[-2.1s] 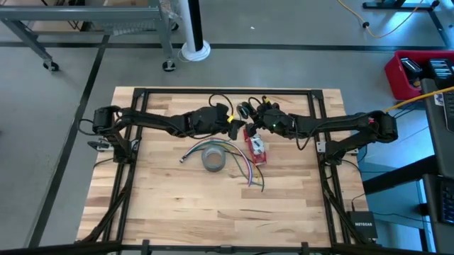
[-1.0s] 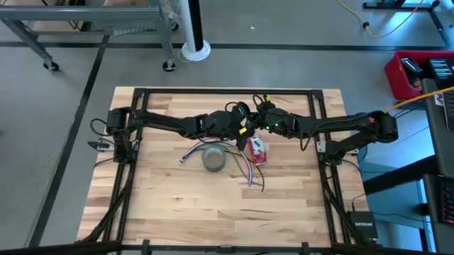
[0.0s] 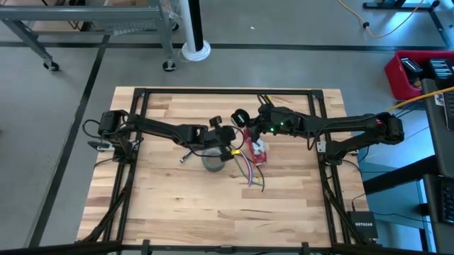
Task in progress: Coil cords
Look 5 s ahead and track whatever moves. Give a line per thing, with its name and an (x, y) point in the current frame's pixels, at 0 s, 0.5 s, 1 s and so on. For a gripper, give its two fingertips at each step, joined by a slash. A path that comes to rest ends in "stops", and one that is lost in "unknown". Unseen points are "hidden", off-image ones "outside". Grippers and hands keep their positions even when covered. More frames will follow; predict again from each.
black wire spool: (240, 118) (240, 118) (240, 118) (243, 120) (246, 122) (248, 122) (251, 119) (250, 118) (251, 115) stops
robot's left gripper: (234, 136)/(234, 136) (225, 127)/(225, 127) (225, 132)/(226, 134) (218, 135)/(219, 135) (217, 129)/(217, 129) (221, 112)/(221, 112) (238, 107)/(238, 107) (243, 115)/(243, 115) (240, 117)/(240, 117) (244, 110)/(244, 110) (250, 115)/(250, 115)
robot's right gripper: (243, 121)/(243, 121) (243, 123)/(243, 123) (243, 122)/(243, 122) (247, 119)/(247, 119) (249, 124)/(249, 124) (252, 129)/(252, 129) (254, 122)/(254, 122) (253, 122)/(253, 122) (254, 117)/(254, 117) stops

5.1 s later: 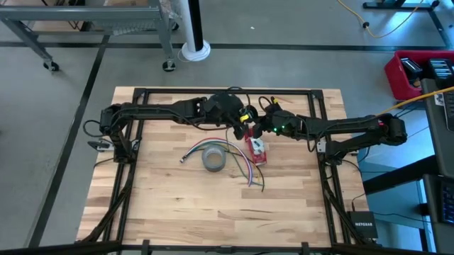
green wire: (238, 124) (240, 124) (242, 124) (243, 125) (244, 125) (245, 126) (245, 126) (245, 127) (249, 127) (256, 127) (258, 127)
robot's left gripper: (250, 117)/(250, 117) (248, 124)/(248, 124) (251, 126)/(251, 126) (248, 132)/(248, 132) (241, 133)/(242, 136) (231, 137)/(232, 138) (224, 139)/(224, 140) (222, 146)/(223, 148) (227, 140)/(230, 144) (221, 128)/(223, 132) (209, 130)/(211, 133)

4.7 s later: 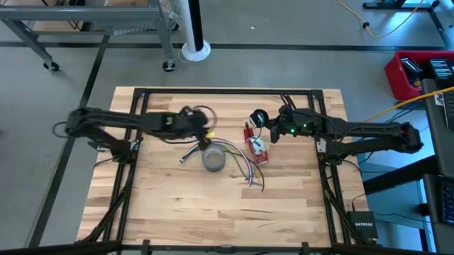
black wire spool: (259, 118) (256, 118) (252, 118) (250, 118) (250, 118) (250, 118) (250, 118) (250, 116) (250, 115) (252, 116) (255, 119)
robot's left gripper: (209, 124)/(211, 128) (213, 134)/(215, 137) (233, 137)/(234, 140) (245, 139)/(247, 143) (247, 139)/(249, 143) (249, 138)/(250, 142) (249, 138)/(250, 142) (252, 138)/(253, 142) (252, 139)/(253, 140) (251, 139)/(251, 139) (247, 142)/(247, 142)
robot's right gripper: (261, 122)/(261, 122) (258, 120)/(258, 120) (251, 122)/(252, 122) (250, 122)/(250, 122) (250, 121)/(250, 121) (250, 121)/(250, 121) (250, 121)/(250, 121) (250, 121)/(250, 121) (250, 121)/(250, 121) (250, 119)/(250, 119) (250, 123)/(250, 123)

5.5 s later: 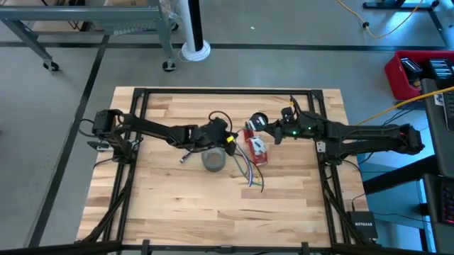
black wire spool: (258, 122) (255, 125) (251, 129) (248, 130) (246, 127) (244, 126) (243, 125) (242, 123) stops
robot's left gripper: (238, 135)/(238, 135) (235, 126)/(235, 126) (239, 125)/(239, 125) (238, 122)/(238, 122) (243, 120)/(243, 120) (252, 125)/(252, 125) (250, 137)/(250, 137) (245, 139)/(245, 141) (244, 145)/(246, 148) (247, 141)/(249, 144) (253, 144)/(255, 147)
robot's right gripper: (259, 127)/(259, 127) (260, 134)/(260, 134) (256, 136)/(256, 136) (250, 134)/(250, 134) (248, 132)/(248, 132) (245, 129)/(245, 129) (244, 129)/(244, 129) (242, 129)/(242, 129) (243, 127)/(243, 127) stops

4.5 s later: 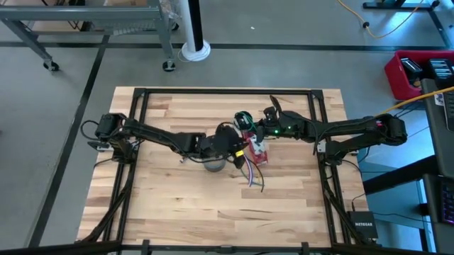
black wire spool: (243, 120) (243, 120) (243, 120) (243, 120) (243, 119) (243, 118) (243, 119) (243, 120) (245, 120) (253, 122) (265, 124)
green wire: (248, 123) (248, 123) (249, 123) (249, 123) (249, 123) (250, 123) (250, 123) (252, 125) (254, 128) (259, 130) (264, 132)
robot's left gripper: (247, 141)/(249, 144) (253, 144)/(255, 147) (261, 139)/(263, 142) (263, 136)/(265, 139) (263, 136)/(265, 139) (264, 135)/(265, 138) (265, 138)/(265, 138) (265, 141)/(265, 141) (264, 147)/(264, 147) (260, 146)/(260, 146) (259, 146)/(259, 146)
robot's right gripper: (244, 125)/(244, 125) (243, 124)/(243, 124) (243, 123)/(243, 123) (243, 124)/(243, 124) (242, 123)/(242, 123) (242, 122)/(242, 122) (242, 123)/(242, 123) (241, 126)/(242, 126) (244, 125)/(244, 125) (253, 125)/(253, 125) (267, 128)/(267, 128)

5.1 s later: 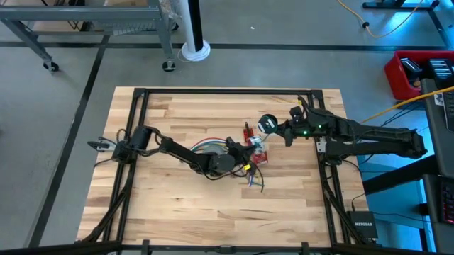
black wire spool: (267, 124) (269, 128) (271, 131) (270, 133) (270, 134) (267, 134) (264, 135) (261, 135) (262, 131) (263, 128) (264, 126)
green wire: (265, 132) (263, 135) (261, 138) (258, 138) (254, 135) (251, 133) (249, 131) (248, 129) (248, 123) (249, 120) (250, 119)
robot's left gripper: (258, 145)/(258, 145) (251, 142)/(251, 142) (247, 141)/(247, 141) (239, 142)/(239, 142) (233, 136)/(233, 136) (231, 123)/(231, 123) (237, 123)/(237, 123) (236, 119)/(236, 119) (235, 113)/(235, 113) (238, 124)/(238, 124) (244, 122)/(244, 122)
robot's right gripper: (269, 129)/(269, 129) (272, 134)/(272, 134) (271, 136)/(271, 136) (271, 139)/(271, 139) (271, 141)/(271, 141) (270, 140)/(270, 140) (266, 138)/(266, 138) (261, 141)/(261, 141) (261, 141)/(261, 141) (264, 133)/(264, 133) (265, 131)/(265, 131)

